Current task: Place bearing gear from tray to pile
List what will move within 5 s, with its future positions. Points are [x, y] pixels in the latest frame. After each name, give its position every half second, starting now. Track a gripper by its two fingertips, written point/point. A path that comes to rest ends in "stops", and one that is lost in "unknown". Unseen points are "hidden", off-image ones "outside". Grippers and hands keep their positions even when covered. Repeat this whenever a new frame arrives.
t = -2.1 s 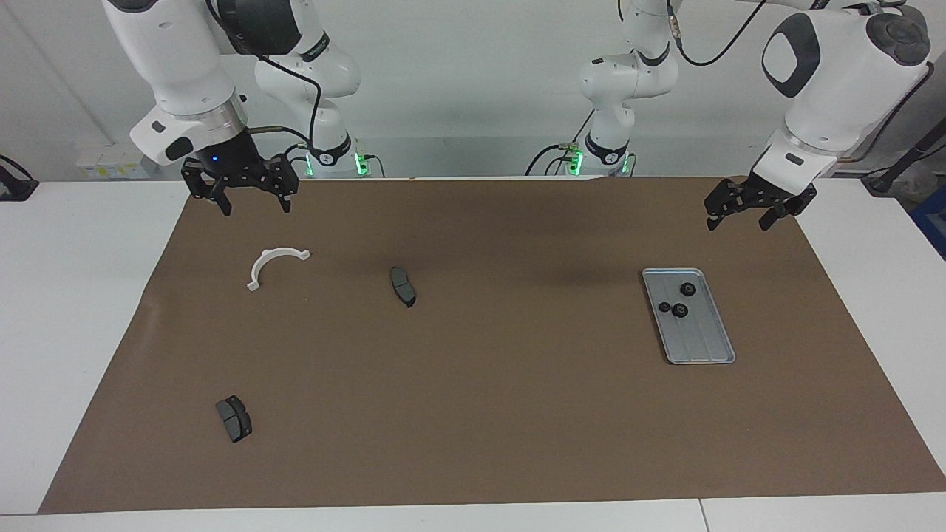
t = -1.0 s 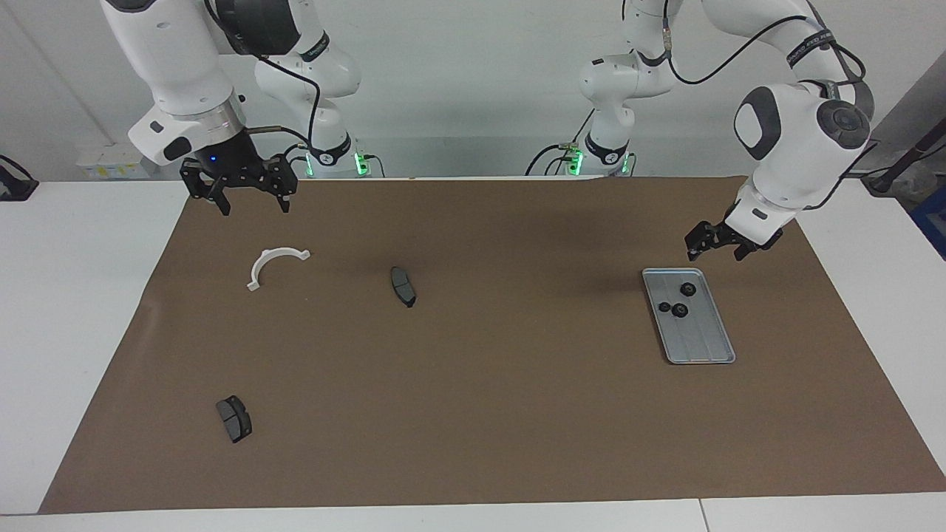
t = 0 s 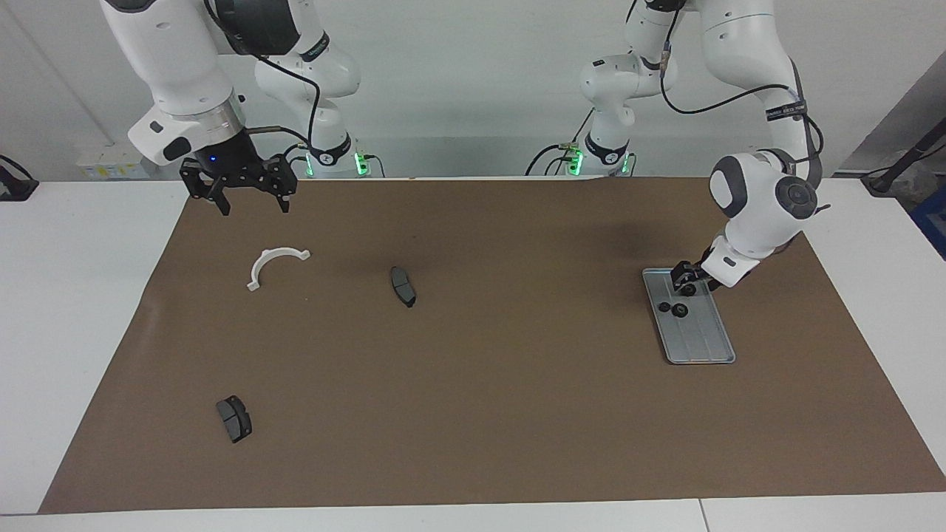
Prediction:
black bearing gear: [687, 290] [687, 290] [687, 290] [687, 290] [687, 291] [656, 295] [602, 299] [535, 300] [509, 301] stops
robot's left gripper: [678, 289]/[710, 289] [681, 291]/[702, 291] [680, 291]/[700, 290] [682, 291]/[696, 291] [682, 292]/[696, 292] [678, 301]/[692, 300] [598, 300]/[612, 296] [525, 307]/[538, 302] [502, 308]/[520, 301] [558, 318]/[590, 304] [634, 307]/[664, 301]
robot's right gripper: [228, 211]/[283, 209] [228, 211]/[283, 209] [228, 211]/[283, 209] [228, 211]/[283, 209] [228, 211]/[283, 209] [228, 211]/[283, 209] [228, 211]/[283, 209] [228, 211]/[283, 209] [228, 211]/[283, 209] [230, 209]/[284, 207] [272, 220]/[325, 218]

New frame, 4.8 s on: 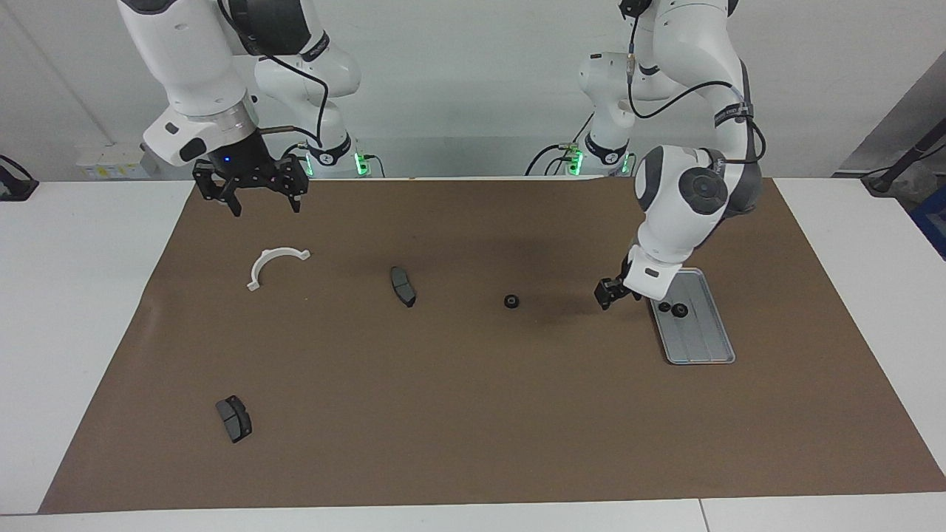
black bearing gear: [511, 301] [511, 301] [511, 301] [511, 301] [511, 301] [511, 301] [511, 301] [490, 308] [395, 312] [317, 317] [287, 323]
black bearing gear: [680, 310] [680, 310] [680, 310] [680, 310] [680, 310] [680, 310] [690, 310] [671, 312] [603, 313] [527, 310] [495, 312]
robot's left gripper: [604, 307]/[634, 298] [668, 304]/[696, 303] [677, 316]/[704, 316] [675, 318]/[698, 318] [675, 317]/[694, 317] [678, 317]/[692, 317] [688, 317]/[703, 317] [675, 320]/[689, 319] [602, 320]/[616, 316] [525, 318]/[538, 312] [487, 321]/[502, 314]
robot's right gripper: [238, 212]/[293, 208] [326, 239]/[376, 238] [417, 278]/[461, 278] [472, 283]/[513, 284] [497, 300]/[526, 300] [500, 303]/[524, 302] [505, 305]/[519, 305] [494, 311]/[509, 311] [386, 315]/[402, 315] [304, 321]/[319, 320] [275, 326]/[290, 326]

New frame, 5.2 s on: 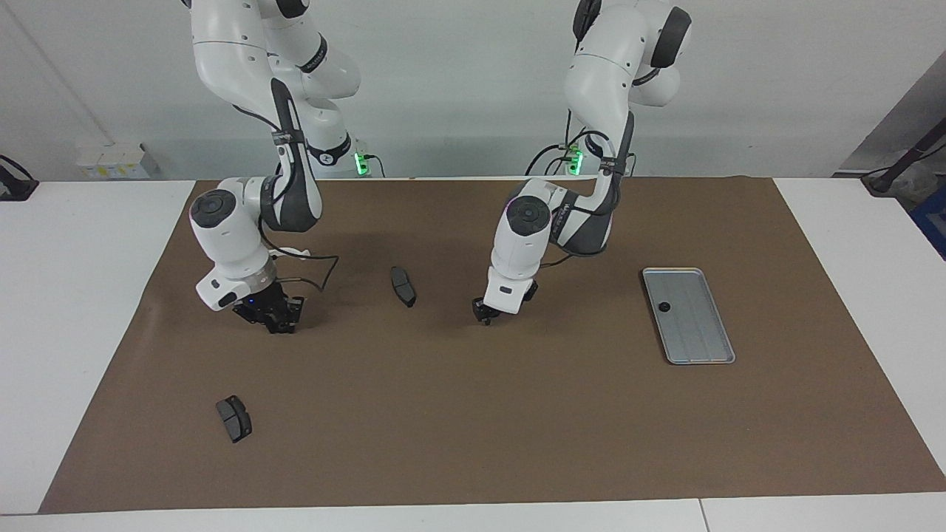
black bearing gear: [489, 313] [494, 310] [494, 310] [494, 310] [494, 310] [494, 310] [493, 311] [476, 316] [389, 318] [353, 301] [349, 293]
small black bearing gear: [664, 307] [664, 307] hidden [664, 307] [664, 307] [664, 307] [664, 307] [664, 307] [664, 307] [653, 308] [598, 306]
robot's left gripper: [487, 323]/[509, 314] [556, 328]/[592, 314] [618, 315]/[650, 309] [665, 299]/[692, 291] [667, 306]/[688, 291] [660, 309]/[677, 295] [659, 309]/[672, 297] [660, 308]/[667, 302] [661, 308]/[666, 303] [661, 310]/[667, 305] [597, 306]/[605, 302]
robot's right gripper: [273, 330]/[291, 330] [300, 327]/[342, 327] [396, 310]/[437, 313] [454, 312]/[494, 316] [470, 313]/[505, 315] [479, 312]/[507, 313] [487, 313]/[501, 313] [478, 320]/[493, 321] [376, 319]/[392, 321] [338, 304]/[353, 304] [338, 291]/[360, 291]

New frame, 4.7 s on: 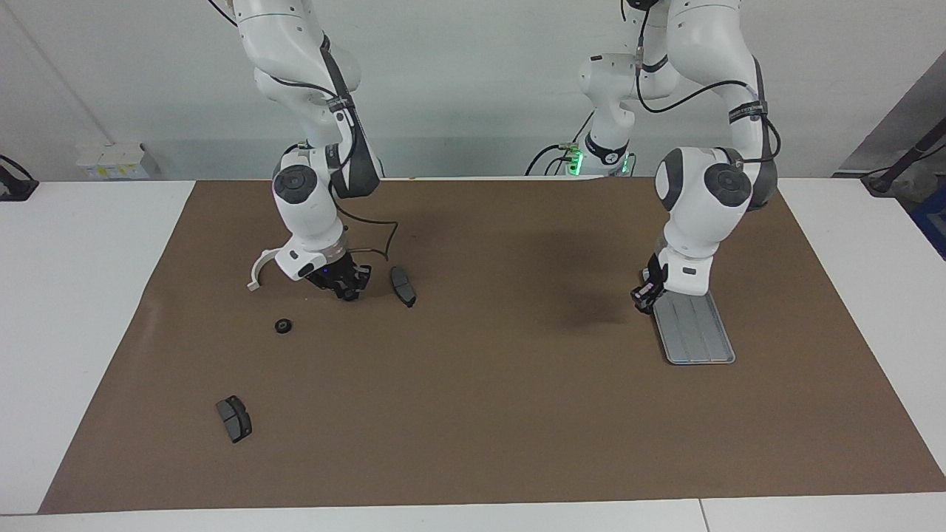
small black bearing gear: [646, 309] [567, 305] [503, 301] [489, 301] stops
robot's left gripper: [640, 310]/[647, 305] [568, 303]/[577, 300] [491, 297]/[500, 296] [482, 295]/[499, 292] [529, 311]/[565, 301] [648, 277]/[690, 272] [713, 273]/[758, 270] [714, 257]/[764, 253] [705, 256]/[752, 250] stops
robot's right gripper: [341, 296]/[355, 296] [331, 292]/[365, 292] [324, 303]/[366, 302] [324, 314]/[369, 313] [384, 309]/[429, 309] [459, 304]/[501, 304] [482, 310]/[515, 310] [481, 310]/[508, 311] [476, 307]/[501, 308] [483, 305]/[499, 306] [486, 305]/[495, 306]

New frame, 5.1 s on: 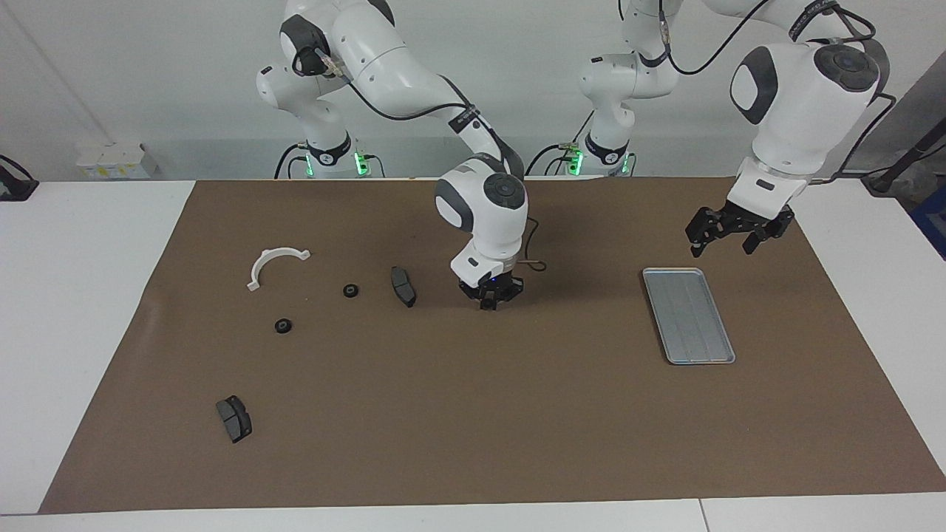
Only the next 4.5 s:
small black bearing gear: [488, 306] [414, 341] [354, 365] [327, 371] stops
robot's left gripper: [699, 253]/[747, 250] [698, 253]/[746, 250] [696, 253]/[744, 250] [694, 253]/[743, 250] [694, 253]/[742, 250] [695, 254]/[743, 252] [694, 257]/[743, 257] [697, 257]/[746, 258] [715, 258]/[764, 257] [716, 258]/[765, 257]
robot's right gripper: [483, 307]/[493, 308] [409, 348]/[419, 348] [347, 365]/[358, 367] [307, 367]/[333, 372] [283, 346]/[328, 355] [253, 266]/[306, 268] [222, 212]/[279, 211] [219, 198]/[276, 197] [226, 194]/[282, 193] [227, 193]/[282, 194]

